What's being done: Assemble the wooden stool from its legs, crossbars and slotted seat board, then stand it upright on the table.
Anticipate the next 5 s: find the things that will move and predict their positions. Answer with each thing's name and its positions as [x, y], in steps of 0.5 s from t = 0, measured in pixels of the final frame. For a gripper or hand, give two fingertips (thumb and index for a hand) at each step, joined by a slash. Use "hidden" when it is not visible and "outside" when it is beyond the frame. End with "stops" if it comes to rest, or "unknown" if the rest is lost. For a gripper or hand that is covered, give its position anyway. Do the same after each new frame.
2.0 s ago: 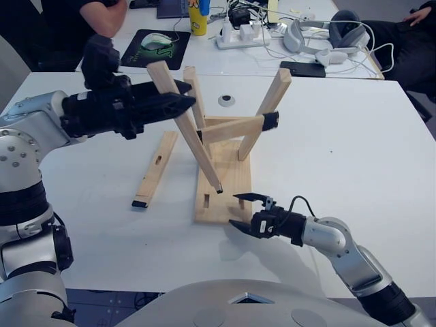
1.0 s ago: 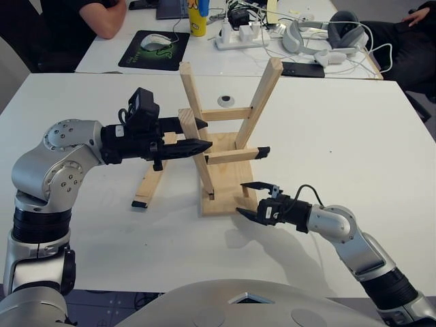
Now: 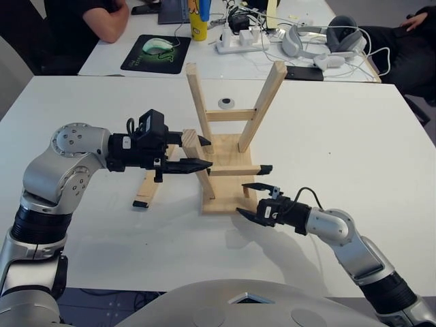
slotted wooden seat board: [228, 173] [228, 173] [229, 172] [231, 170] [233, 169] [233, 163] [232, 157] stops
wooden stool leg: [200, 164] [202, 172] [202, 169] [201, 164] [199, 156] [197, 145] [196, 137] [196, 134] [197, 133] stops
wooden stool leg: [200, 108] [202, 110] [205, 108] [211, 105] [222, 101] [226, 94] [226, 89] stops
wooden stool leg: [262, 106] [262, 109] [264, 109] [270, 109] [281, 110] [283, 105] [281, 100] stops
wooden crossbar with black taped ends: [240, 170] [239, 177] [239, 175] [238, 172] [236, 168] [234, 159] [232, 152] [232, 149] stops
wooden crossbar: [230, 115] [231, 117] [234, 116] [239, 115] [249, 114] [252, 108] [251, 102] stops
left gripper: [213, 163]/[211, 143] [215, 176]/[214, 155] [215, 172]/[213, 151] [201, 133]/[196, 117] [165, 43]/[153, 35] [171, 19]/[153, 15] [201, 17]/[186, 14] [201, 4]/[188, 3] [199, 13]/[186, 13] [206, 36]/[194, 35] [214, 58]/[203, 57]
right gripper: [236, 208]/[242, 185] [235, 208]/[241, 185] [235, 207]/[242, 184] [234, 208]/[241, 185] [232, 213]/[238, 191] [228, 206]/[235, 185] [225, 195]/[233, 175] [224, 191]/[232, 171] stops

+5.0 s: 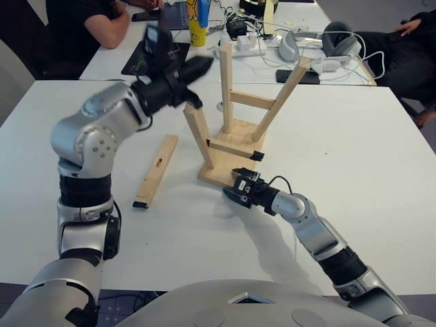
wooden stool leg: [156, 169] [156, 169] [156, 169] [156, 169] [153, 168] [144, 153] [144, 113] [175, 65] [206, 16] [228, 20] [248, 36]
left gripper: [214, 58]/[203, 57] [196, 97]/[182, 94] [178, 137]/[161, 132] [164, 168]/[144, 162] [161, 168]/[145, 163] [152, 154]/[137, 150] [155, 113]/[139, 111] [195, 62]/[178, 60] [235, 10]/[217, 10] [251, 18]/[235, 11] [262, 40]/[247, 24]
right gripper: [223, 189]/[232, 170] [221, 190]/[230, 170] [220, 191]/[229, 171] [219, 192]/[227, 172] [218, 194]/[226, 174] [218, 197]/[227, 176] [233, 169]/[244, 150] [270, 92]/[283, 82] [306, 15]/[323, 14] [313, 0]/[328, 0] [313, 0]/[326, 0]
human hand on the right: [401, 36]/[394, 31] [401, 36]/[394, 31] [401, 36]/[394, 31] [402, 36]/[395, 30] [403, 34]/[396, 29] [407, 30]/[400, 25] [411, 25]/[404, 20] outside outside outside outside

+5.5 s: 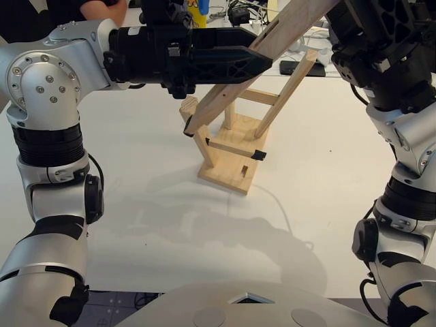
slotted wooden seat board: [234, 153] [234, 153] [234, 153] [234, 153] [235, 151] [235, 148] [235, 146] [234, 145] [235, 141] [234, 136] [232, 136]
wooden stool leg: [200, 132] [200, 132] [200, 132] [200, 132] [197, 125] [194, 118] [193, 114] [193, 113] [194, 108] [194, 102] [192, 102]
wooden stool leg: [267, 52] [273, 60] [278, 67] [325, 108] [330, 142] [303, 142] [284, 135] [276, 142] [271, 137] [268, 131] [269, 132]
wooden stool leg: [229, 81] [229, 81] [229, 81] [229, 81] [233, 79] [238, 76] [239, 75] [240, 73] [241, 71] [242, 67] [239, 67]
wooden crossbar with black taped ends: [236, 149] [236, 149] [236, 149] [236, 149] [231, 144] [226, 139] [224, 136] [223, 135] [223, 130] [222, 123] [220, 122]
wooden crossbar: [255, 95] [255, 95] [255, 95] [255, 95] [258, 95] [261, 94] [262, 93] [262, 92] [263, 89] [263, 85] [260, 85]
left gripper: [272, 63]/[259, 37] [262, 42]/[245, 23] [252, 21]/[231, 10] [212, 90]/[196, 59] [190, 117]/[173, 77] [186, 107]/[167, 68] [186, 105]/[167, 66] [188, 105]/[169, 67] [187, 106]/[167, 67] [185, 108]/[163, 72] [182, 113]/[158, 79]
right gripper: [313, 0]/[324, 0] [314, 7]/[313, 7] [315, 14]/[302, 15] [355, 71]/[341, 68] [346, 121]/[343, 113] [308, 128]/[315, 118] [285, 125]/[297, 113] [275, 135]/[287, 122] [267, 132]/[279, 118] [263, 127]/[275, 113] [266, 130]/[277, 117]

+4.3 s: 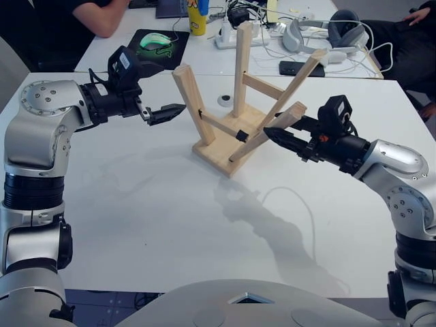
slotted wooden seat board: [235, 138] [234, 134] [230, 140] [224, 144] [218, 147] [212, 149] [205, 151] [199, 151] [190, 149] [186, 148] [181, 147]
wooden stool leg: [195, 105] [193, 98] [189, 108] [182, 114] [173, 119] [165, 123] [159, 126] [150, 128] [138, 127] [130, 129] [125, 129]
wooden stool leg: [268, 133] [267, 127] [272, 140] [270, 146] [263, 149] [255, 151] [245, 153] [232, 151] [218, 147] [210, 142] [204, 138]
wooden stool leg: [242, 69] [243, 65] [234, 70] [226, 73] [218, 76] [209, 78] [200, 79] [190, 80] [177, 79] [172, 79] [167, 79]
wooden stool leg: [292, 89] [290, 87] [285, 88] [278, 91] [270, 94] [262, 97] [253, 96] [244, 95] [231, 92] [225, 90] [218, 90]
wooden crossbar with black taped ends: [223, 126] [221, 119] [218, 128] [213, 134] [205, 139] [198, 144] [192, 147] [186, 148] [176, 144] [170, 143] [165, 141]
wooden crossbar: [264, 87] [263, 83] [256, 87] [249, 90] [241, 93] [233, 95] [225, 96] [215, 95] [203, 93] [198, 92] [192, 91]
left gripper: [186, 106]/[165, 67] [184, 112]/[161, 78] [178, 113]/[153, 80] [179, 115]/[154, 83] [184, 118]/[160, 87] [188, 120]/[164, 90] [188, 123]/[161, 97] [186, 125]/[155, 106] [176, 124]/[143, 110] [170, 124]/[137, 113] [165, 121]/[132, 113]
right gripper: [263, 129]/[275, 114] [263, 124]/[275, 112] [272, 140]/[281, 125] [271, 148]/[280, 132] [263, 151]/[272, 134] [255, 154]/[263, 137] [241, 157]/[250, 140] [225, 155]/[235, 137] [209, 151]/[218, 132] [200, 147]/[208, 127] [194, 142]/[201, 123]

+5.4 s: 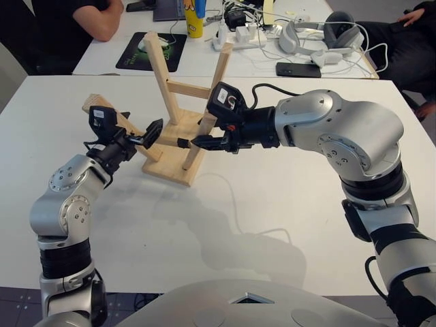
slotted wooden seat board: [178, 146] [172, 147] [169, 146] [167, 145] [167, 145] [166, 146] [165, 145] stops
wooden stool leg: [123, 128] [112, 128] [111, 127] [111, 126] [112, 127] [112, 128] [111, 128] [110, 129] [110, 128] [111, 126] [112, 125]
wooden stool leg: [201, 138] [189, 135] [186, 134] [184, 132] [187, 131] [186, 130] [184, 129] [182, 128] stops
wooden stool leg: [163, 78] [157, 78] [154, 78] [152, 78] [150, 80] [147, 82] [144, 82] [142, 82] stops
wooden stool leg: [214, 88] [208, 89] [204, 87] [202, 86] [200, 88] [196, 89] [194, 88] [192, 88] stops
wooden crossbar with black taped ends: [162, 140] [151, 140] [149, 137] [148, 136] [150, 136] [149, 135] [147, 135] stops
wooden crossbar: [189, 90] [183, 90] [180, 88] [177, 88] [175, 90] [172, 91] [170, 90] [167, 89] stops
left gripper: [162, 119]/[130, 113] [149, 110]/[118, 112] [144, 106]/[116, 112] [140, 104]/[114, 113] [141, 106]/[116, 116] [140, 109]/[116, 119] [139, 110]/[115, 120] [138, 111]/[114, 121] [140, 112]/[115, 123] [145, 113]/[117, 124] [149, 113]/[119, 124]
right gripper: [191, 141]/[198, 123] [177, 135]/[187, 117] [176, 136]/[184, 117] [175, 136]/[182, 117] [176, 134]/[183, 117] [175, 134]/[181, 118] [174, 134]/[179, 118] [172, 133]/[176, 117] stops
human hand on the right: [404, 26]/[397, 21] [403, 25]/[396, 20] [404, 27]/[397, 22] [404, 29]/[397, 24] [401, 34]/[394, 28] stops

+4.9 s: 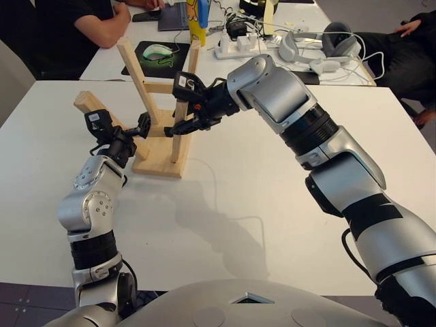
slotted wooden seat board: [163, 143] [163, 142] [172, 137] [194, 131] [212, 128] [228, 127] [243, 126] [249, 126] stops
wooden stool leg: [112, 125] [115, 122] [125, 118] [147, 116] [169, 111] [191, 103] [213, 96] [222, 92] [222, 92] [219, 90] [216, 89]
wooden stool leg: [180, 125] [184, 125] [195, 116] [216, 99] [237, 96] [258, 101] [278, 106] [287, 108] [287, 108] [282, 108] [277, 107]
wooden stool leg: [140, 80] [142, 78] [150, 74] [160, 72] [182, 68] [211, 63] [241, 58] [254, 56] stops
wooden stool leg: [190, 85] [192, 84] [199, 75] [211, 59] [233, 57] [263, 63] [293, 68] [305, 71] stops
wooden crossbar with black taped ends: [147, 132] [150, 130] [161, 125] [184, 117] [205, 113] [224, 111] [244, 109] [252, 108] [252, 107] [248, 107] [245, 106]
wooden crossbar: [165, 88] [167, 86] [175, 80] [186, 72] [207, 69] [237, 71] [266, 72] [278, 72] [278, 73] [277, 72] [275, 72]
left gripper: [148, 113]/[119, 125] [151, 111]/[122, 122] [162, 109]/[132, 120] [182, 110]/[151, 119] [199, 116]/[168, 121] [213, 126]/[184, 126] [227, 136]/[200, 130] [226, 138]/[199, 129] [216, 134]/[190, 125] [212, 135]/[187, 125] [207, 135]/[184, 126]
right gripper: [169, 131]/[172, 116] [172, 131]/[176, 114] [177, 121]/[187, 102] [190, 98]/[207, 73] [209, 89]/[230, 66] [232, 89]/[255, 74] [256, 89]/[280, 83] [290, 62]/[312, 59] [318, 35]/[336, 34] [289, 89]/[305, 87] [259, 143]/[274, 139]
human hand on the right: [401, 37]/[394, 31] [403, 36]/[396, 31] [408, 33]/[401, 28] [414, 29]/[408, 24] [416, 27]/[409, 22] [414, 26]/[407, 21] [412, 26]/[405, 20] stops

